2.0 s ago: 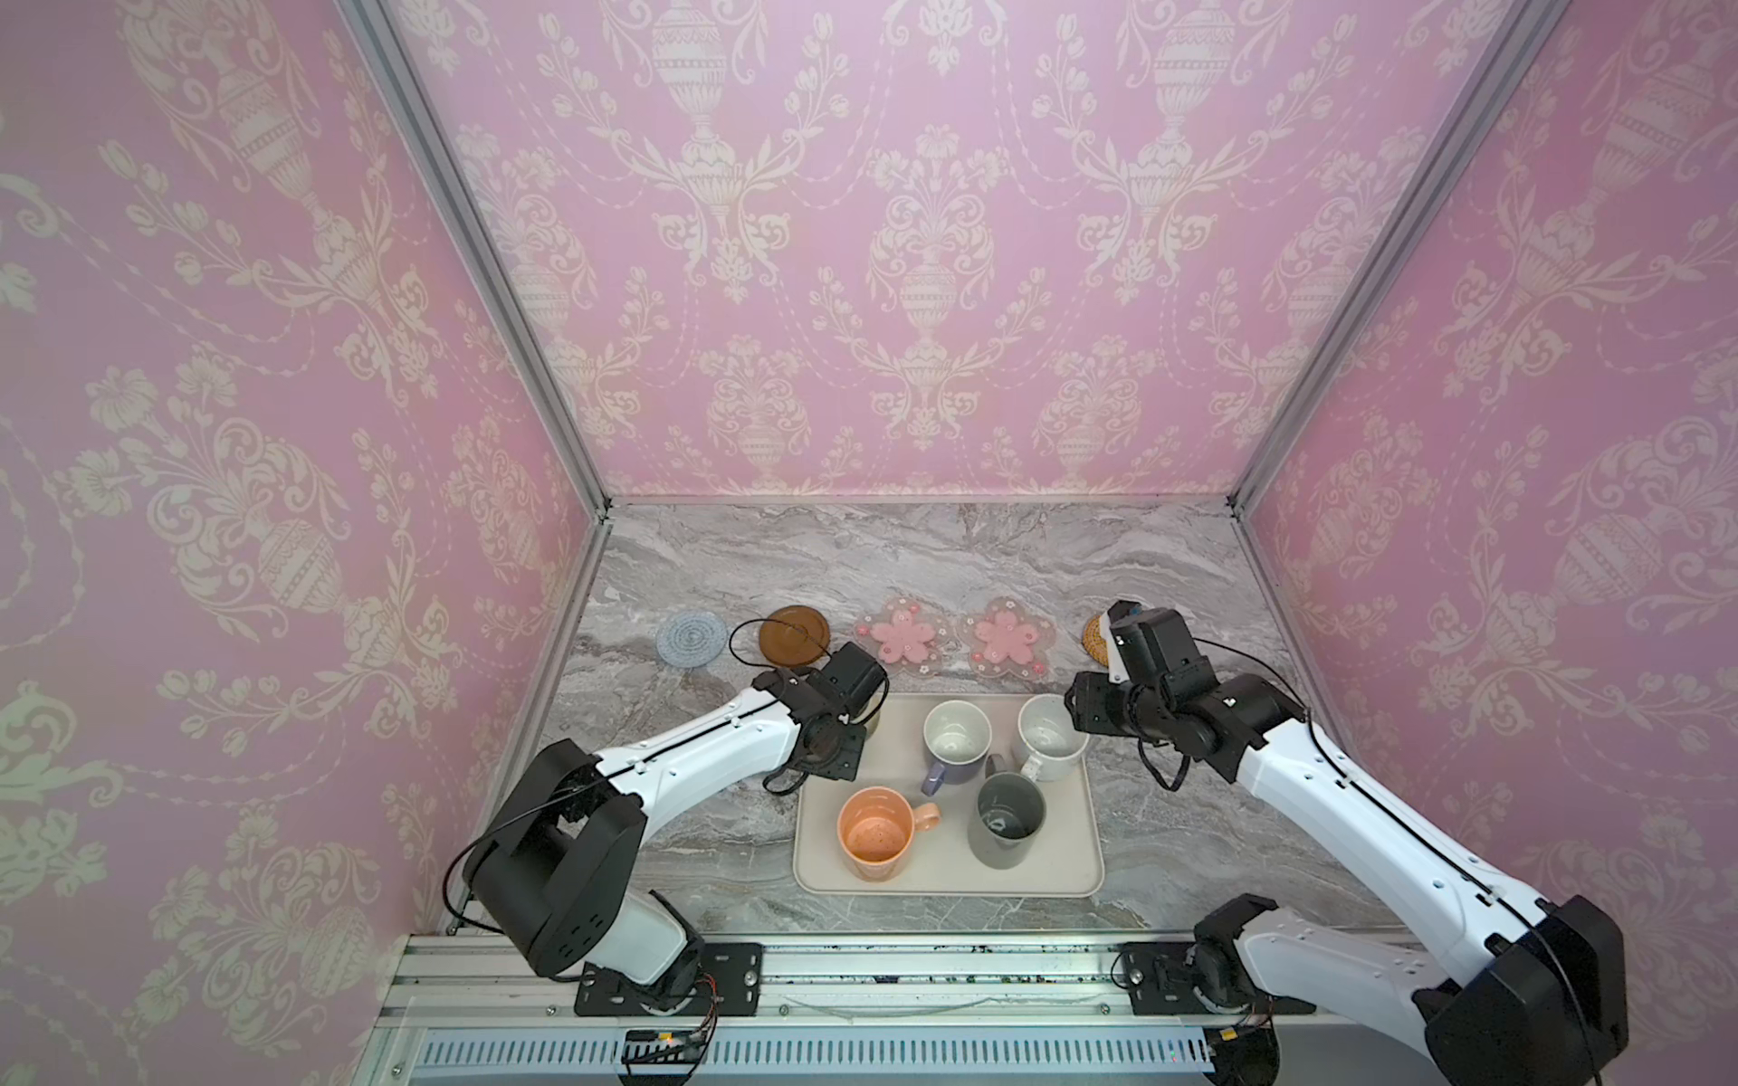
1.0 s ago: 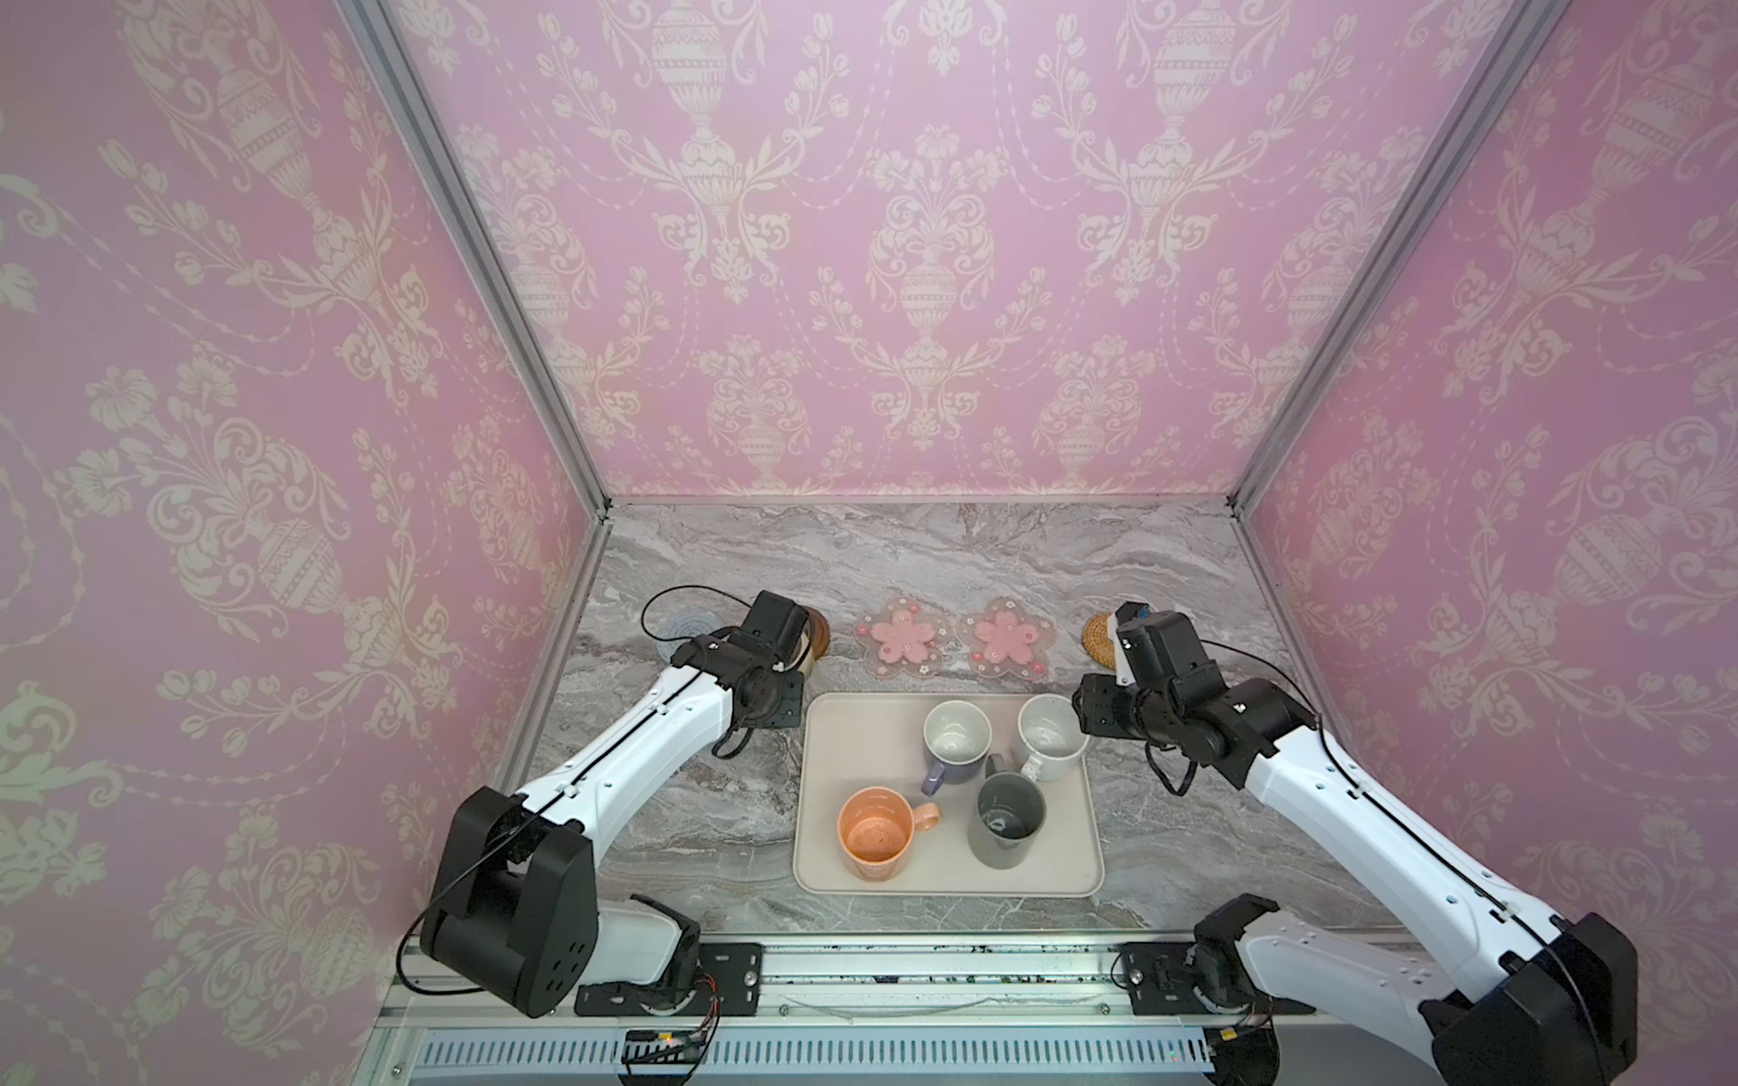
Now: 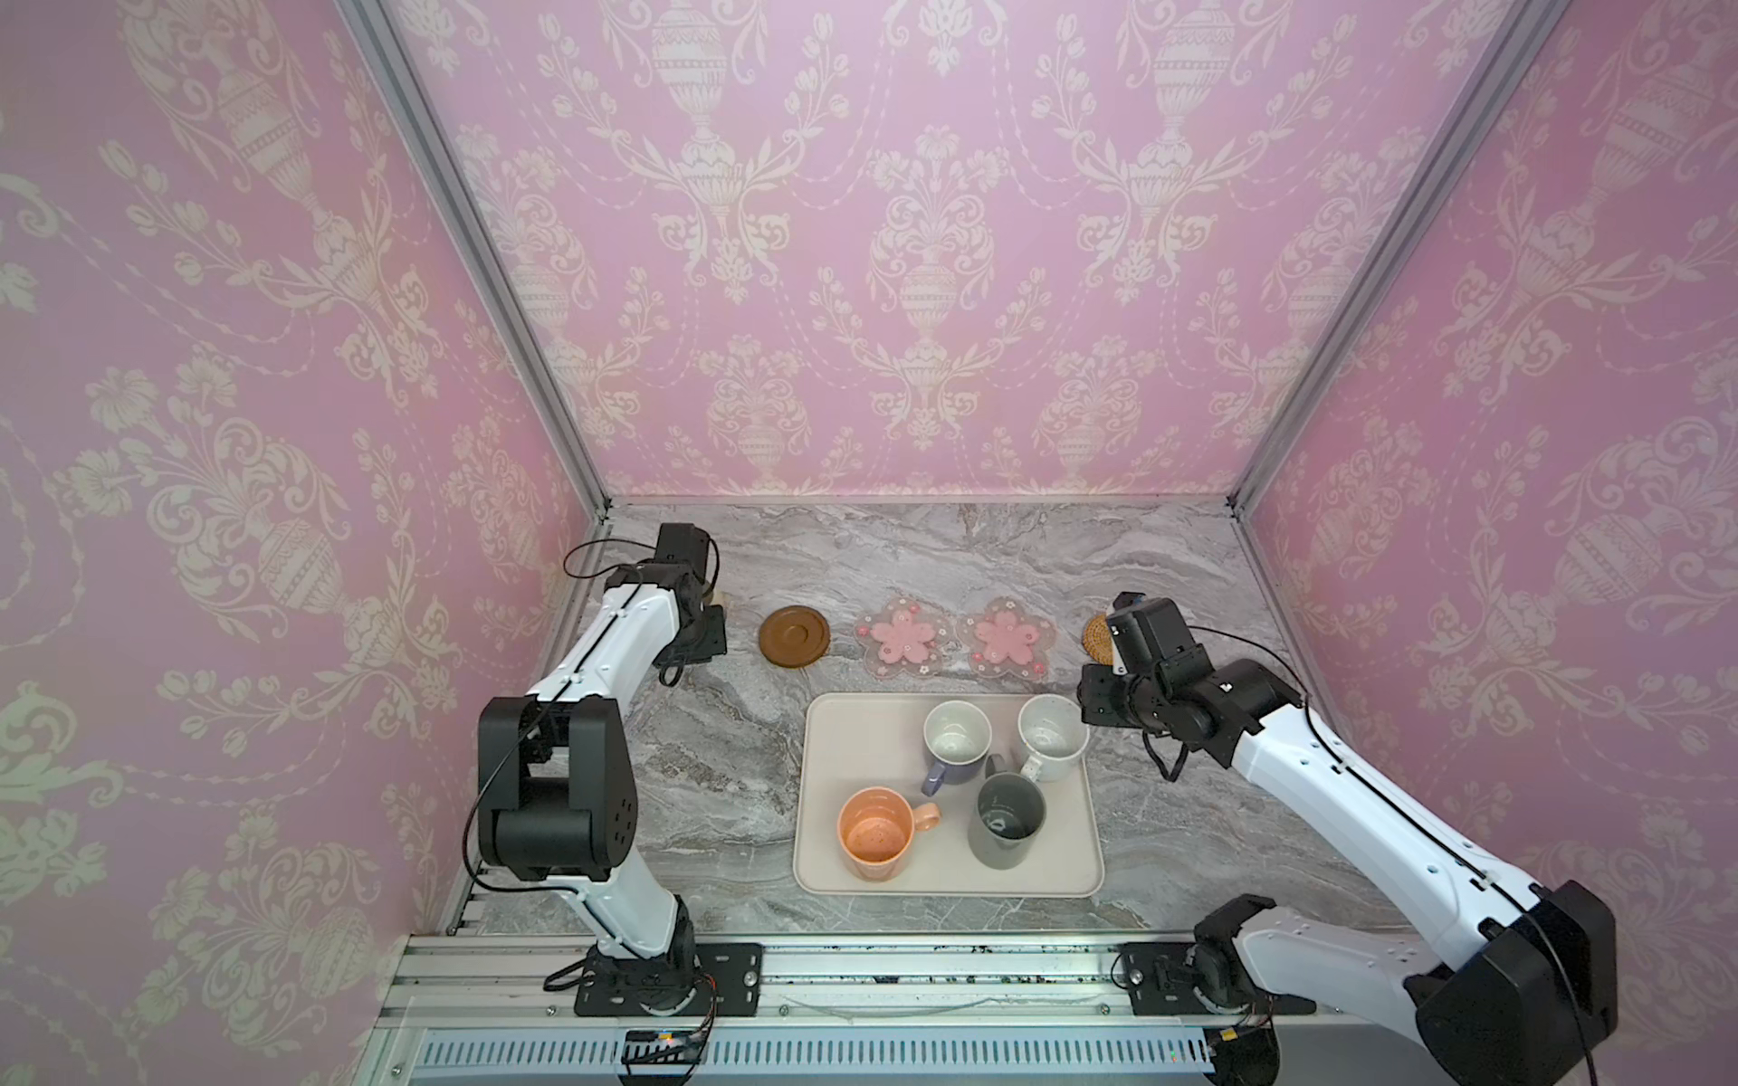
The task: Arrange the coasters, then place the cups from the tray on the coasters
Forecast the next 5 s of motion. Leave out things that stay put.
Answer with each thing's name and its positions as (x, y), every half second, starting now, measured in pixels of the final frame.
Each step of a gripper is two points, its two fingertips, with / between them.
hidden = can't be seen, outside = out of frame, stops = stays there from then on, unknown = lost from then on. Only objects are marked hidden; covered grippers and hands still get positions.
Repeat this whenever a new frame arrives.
robot's left gripper: (685, 654)/(697, 652) (684, 650)/(695, 648) (677, 649)/(688, 647) (680, 657)/(692, 655) (676, 670)/(696, 666) (680, 682)/(698, 678) (679, 676)/(700, 672) (684, 674)/(696, 671) (682, 664)/(694, 661) (688, 663)/(700, 660) (701, 698)/(713, 695)

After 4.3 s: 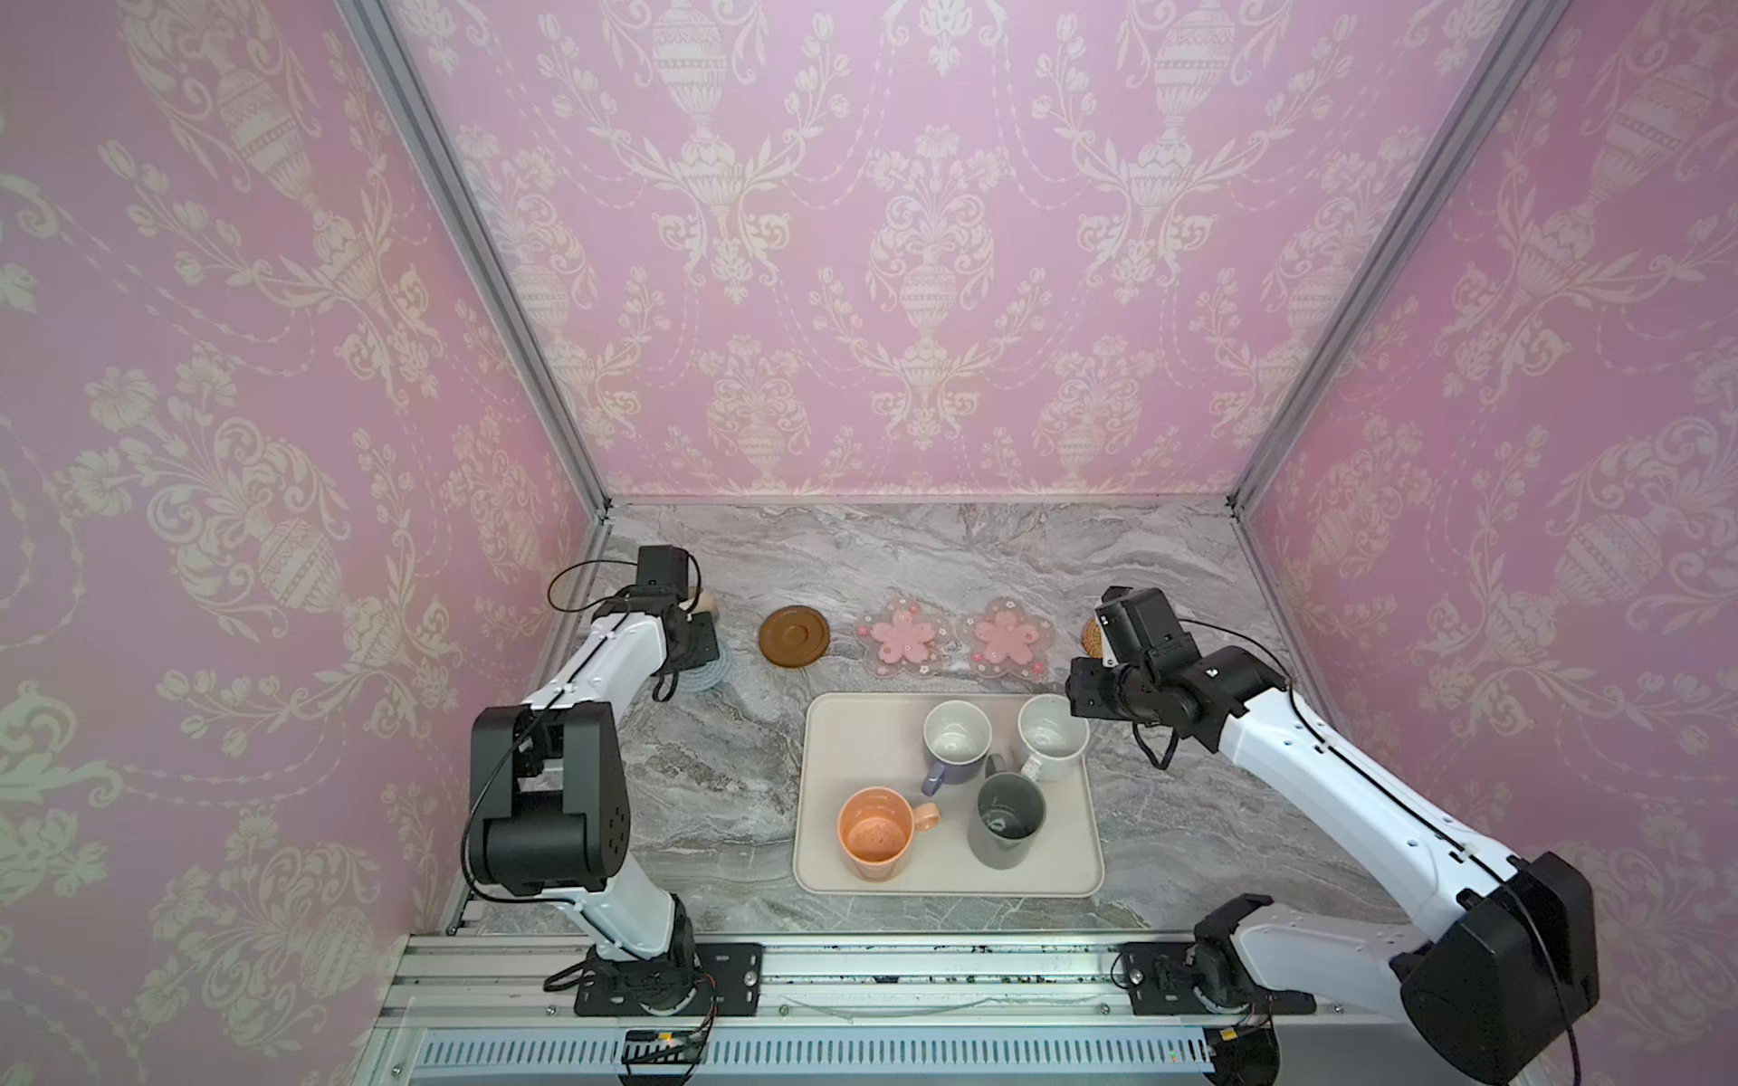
robot's left gripper: (683, 654)/(695, 651) (700, 687)/(712, 685) (698, 689)/(709, 687) (699, 664)/(710, 662) (685, 674)/(698, 671) (673, 688)/(704, 681) (666, 682)/(697, 675) (651, 690)/(682, 684) (649, 684)/(681, 678) (674, 678)/(706, 672) (652, 681)/(684, 675)

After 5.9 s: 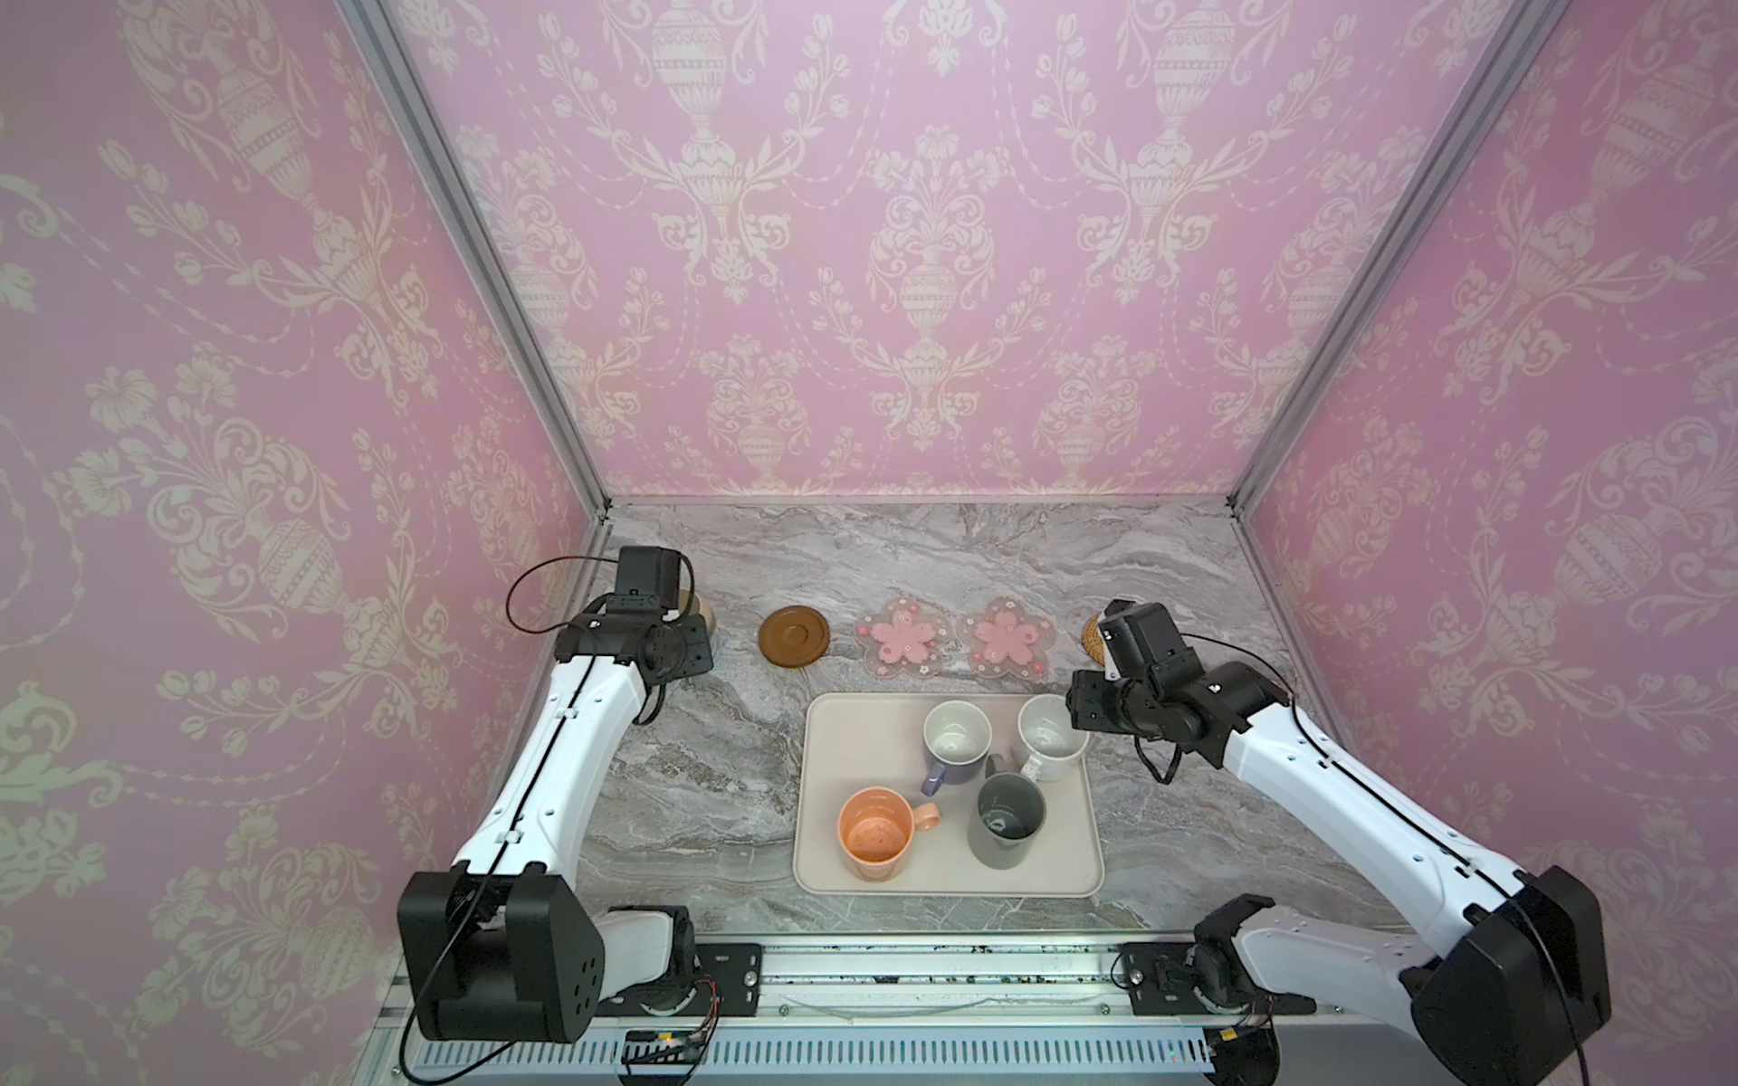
robot's left gripper: (662, 657)/(696, 650) (710, 664)/(741, 662) (724, 665)/(755, 663) stops
robot's right gripper: (1068, 699)/(1108, 702) (1081, 707)/(1122, 710) (1065, 748)/(1099, 752) (1033, 769)/(1064, 772) (1020, 761)/(1052, 765) (1030, 761)/(1063, 766) (1051, 775)/(1085, 779) (1027, 767)/(1059, 772) (1015, 759)/(1046, 769) (1015, 764)/(1046, 775) (1047, 782)/(1079, 792)

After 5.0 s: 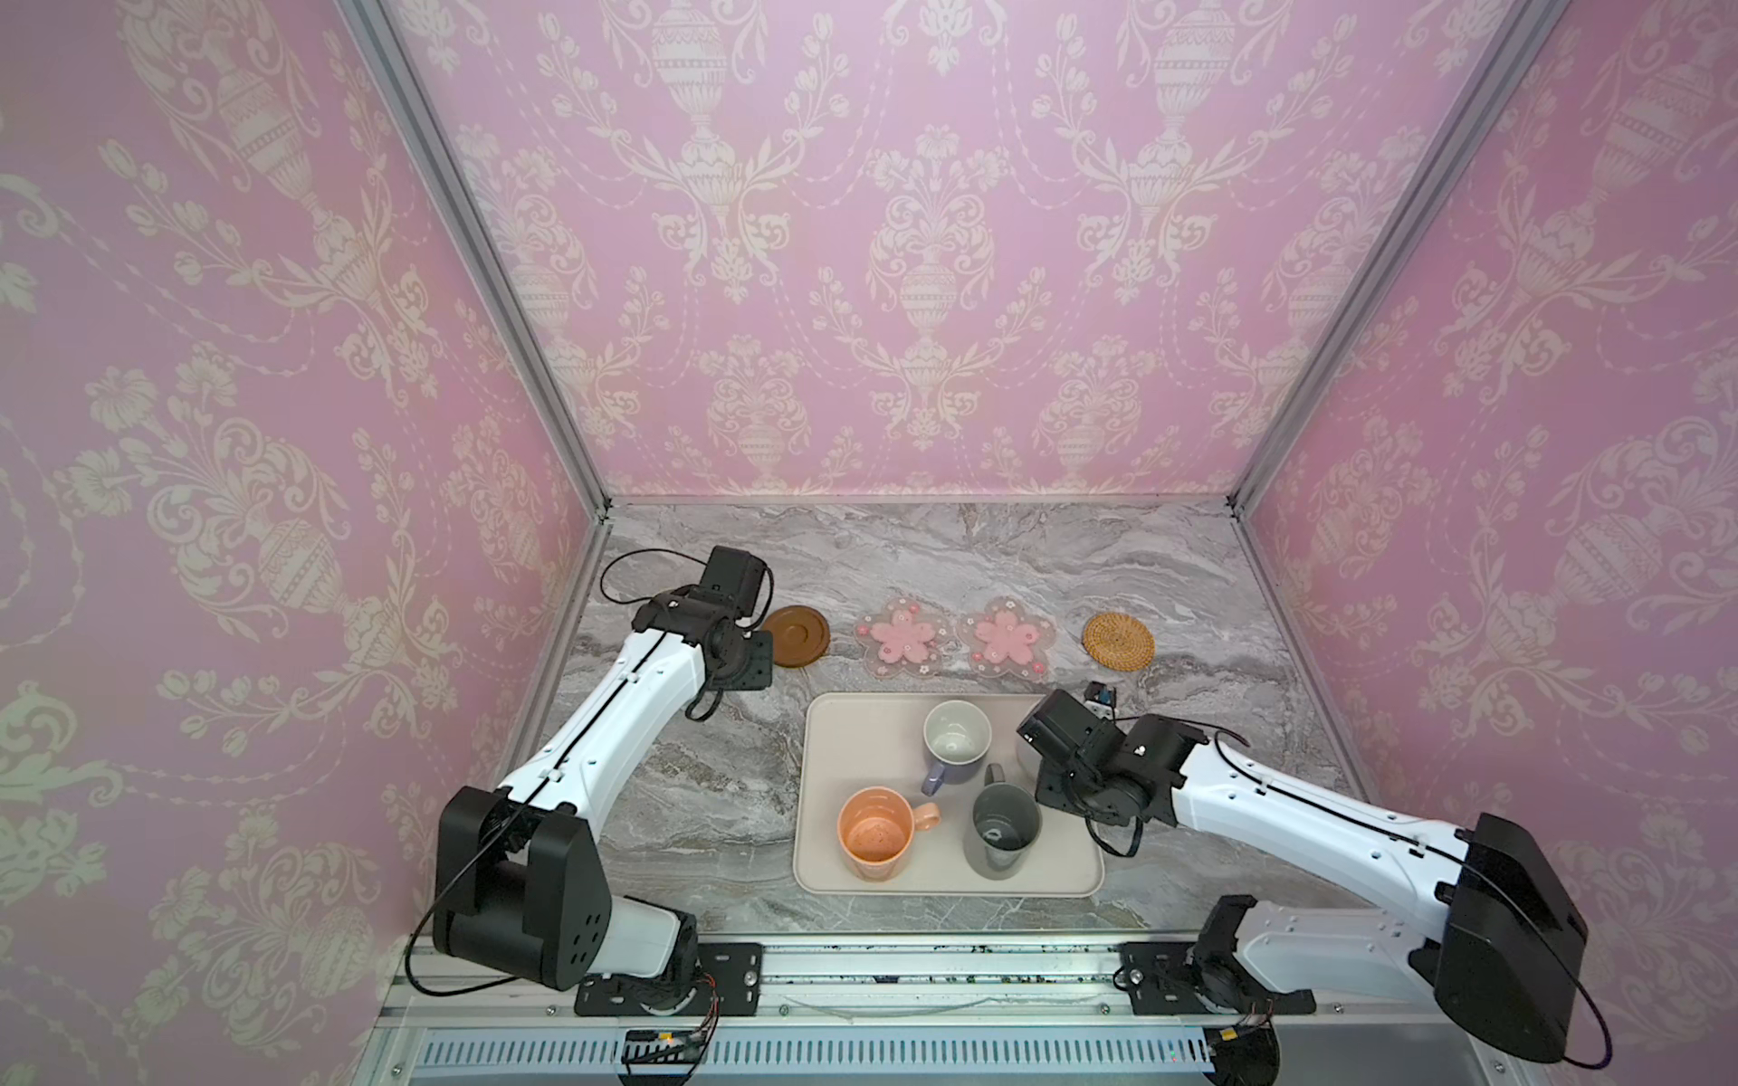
white mug: (1051, 738) (1054, 738) hidden hidden (1063, 729) (1086, 710) (1111, 679) (1137, 636) (1141, 616) stops
robot's right gripper: (1047, 782)/(1079, 792) (1048, 783)/(1077, 787) (1050, 784)/(1064, 785) (1055, 783)/(1067, 784) (1067, 775)/(1080, 775) (1089, 755)/(1101, 755) (1118, 719)/(1131, 719) (1142, 672)/(1154, 673) (1143, 645)/(1155, 645) stops

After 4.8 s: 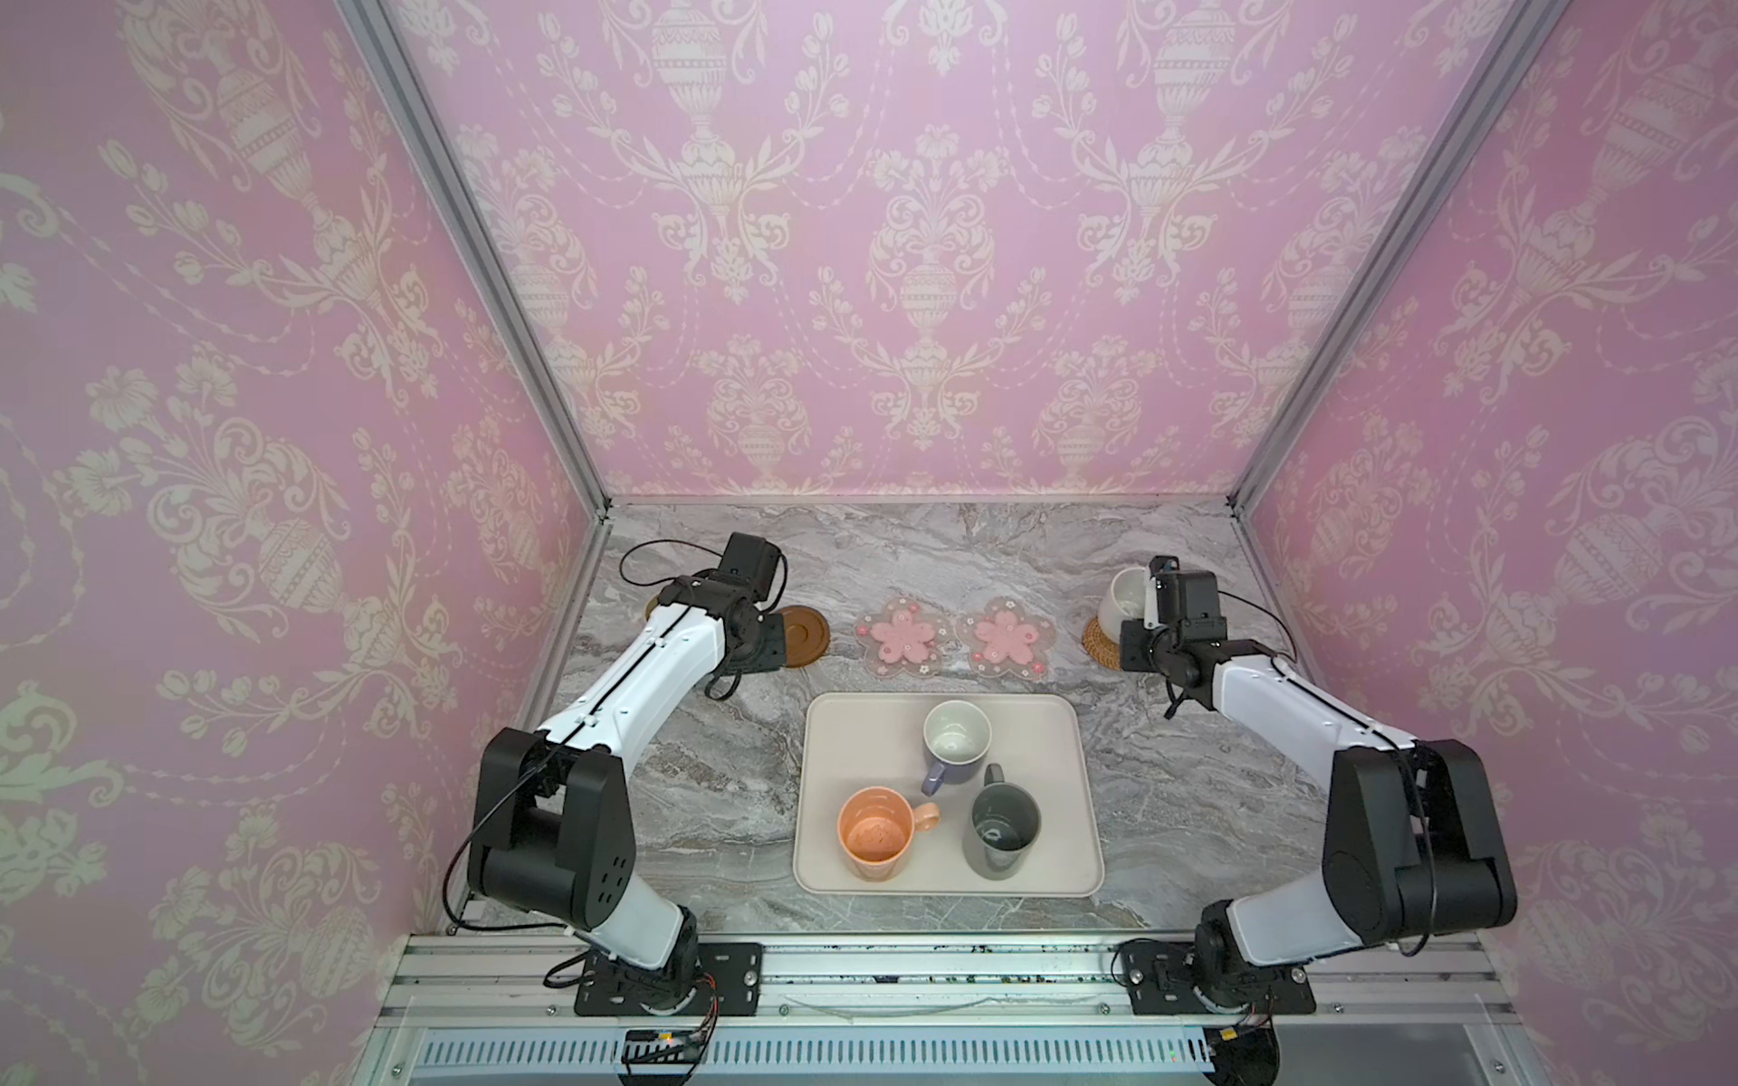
robot's left gripper: (741, 659)/(768, 656) (746, 656)/(773, 653) (747, 655)/(774, 652) (749, 661)/(777, 658) (775, 672)/(803, 671) (849, 703)/(875, 713) (922, 767)/(943, 789) (923, 781)/(942, 805) (920, 784)/(939, 809) (913, 796)/(931, 822) (886, 757)/(907, 778)
robot's right gripper: (1135, 636)/(1146, 636) (1134, 643)/(1145, 644) (1134, 647)/(1145, 648) (1133, 642)/(1157, 644) (1129, 641)/(1155, 645) (1093, 679)/(1121, 681) stops

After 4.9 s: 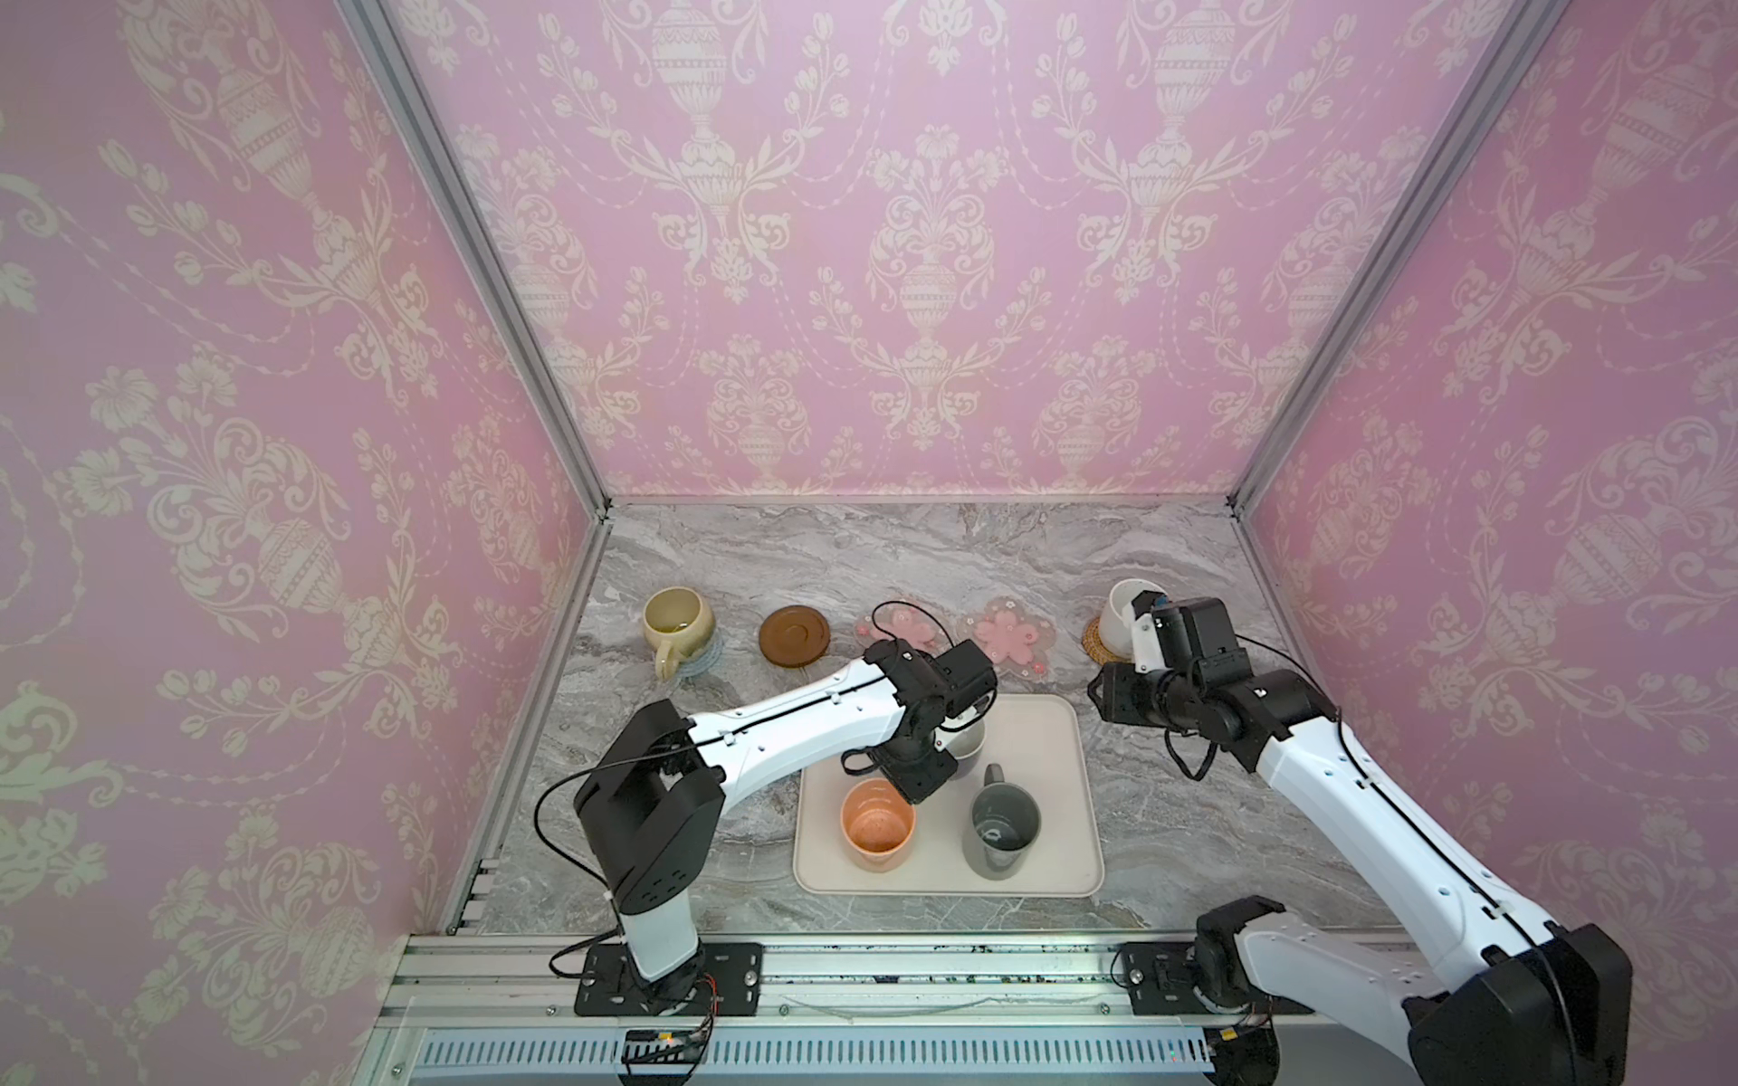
orange mug: (877, 823) (864, 809) (849, 807) (843, 809) (848, 815) (868, 825) (866, 825) (866, 825) (868, 827) (875, 822) (891, 806)
robot's left gripper: (898, 768)/(918, 791) (854, 744)/(879, 760) (816, 744)/(842, 758) (790, 754)/(819, 764) (790, 774)/(819, 782) (817, 783)/(846, 789) (782, 756)/(815, 763) (753, 817)/(785, 824) (787, 877)/(816, 882) (823, 875)/(851, 877) (853, 858)/(880, 857)

